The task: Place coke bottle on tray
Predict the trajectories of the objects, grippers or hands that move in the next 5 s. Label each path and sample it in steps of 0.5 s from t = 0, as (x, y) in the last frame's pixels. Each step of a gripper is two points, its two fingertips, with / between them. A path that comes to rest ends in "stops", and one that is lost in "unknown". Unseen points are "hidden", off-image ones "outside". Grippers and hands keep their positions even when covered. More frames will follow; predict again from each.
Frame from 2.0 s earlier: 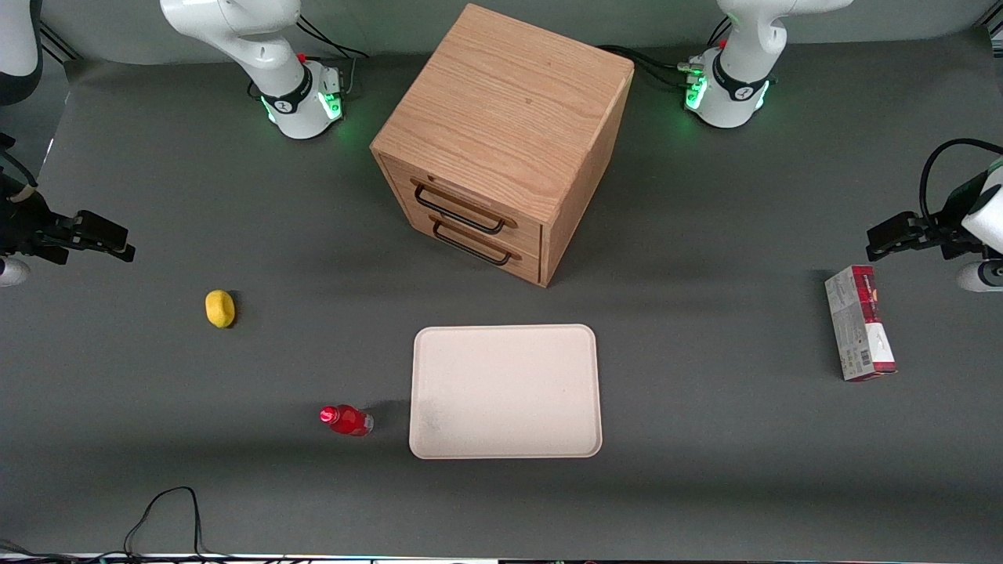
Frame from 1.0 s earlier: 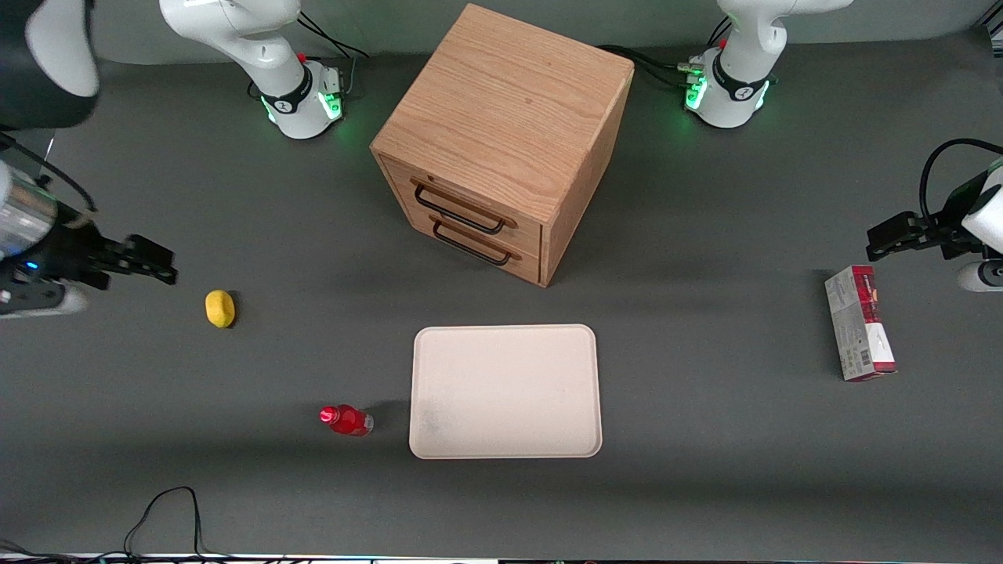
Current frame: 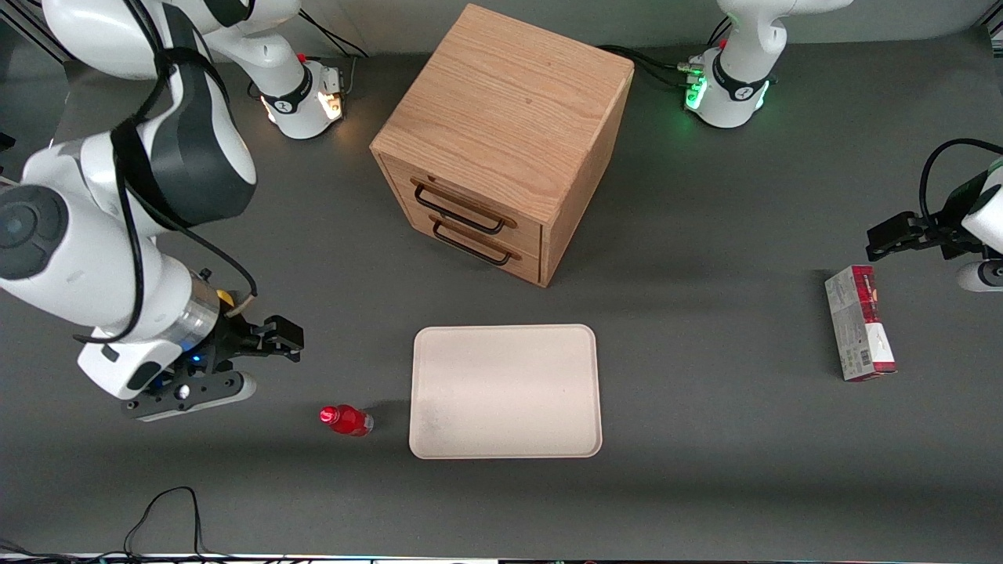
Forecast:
red coke bottle: (346, 420) (346, 420) (346, 420) (346, 420) (346, 420) (346, 420) (336, 417) (324, 414) (308, 387) (352, 350) (395, 344)
gripper: (234, 370)/(296, 356) (265, 395)/(321, 383) (290, 413)/(341, 402) (303, 420)/(351, 409) (306, 421)/(354, 410) (309, 421)/(356, 411) (327, 419)/(343, 415) (315, 418)/(332, 414) (248, 364)/(270, 358) (292, 329)/(314, 321) (369, 329)/(390, 319)

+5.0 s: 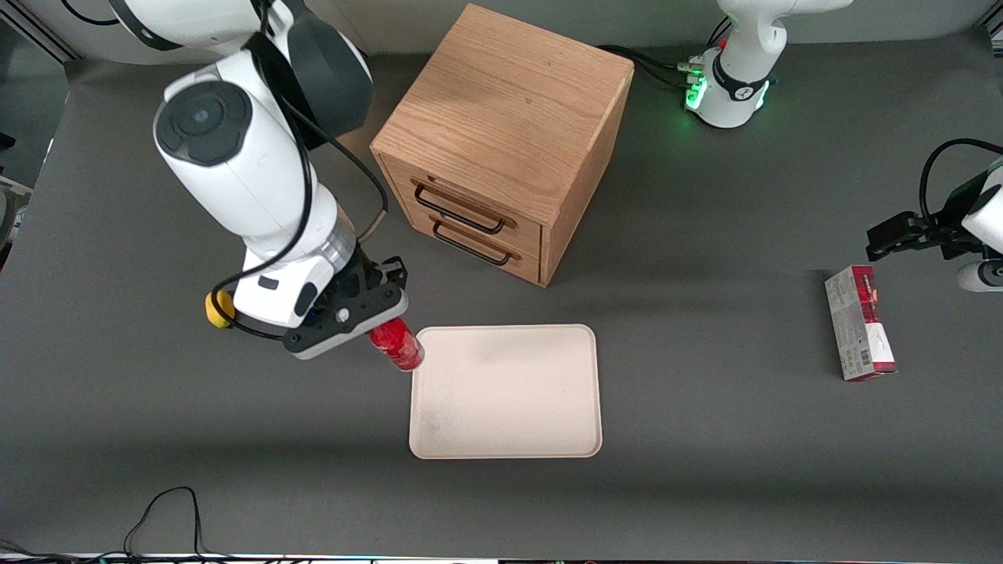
red coke bottle: (393, 340) (423, 392) (428, 405) stops
gripper: (368, 326)/(389, 316) (397, 380)/(414, 372) (412, 401)/(428, 393) (414, 401)/(430, 394) (402, 408)/(442, 389) (363, 380)/(417, 355) (263, 320)/(328, 298) (132, 299)/(199, 288) (75, 275)/(140, 269) (69, 271)/(133, 266) (67, 270)/(131, 266)

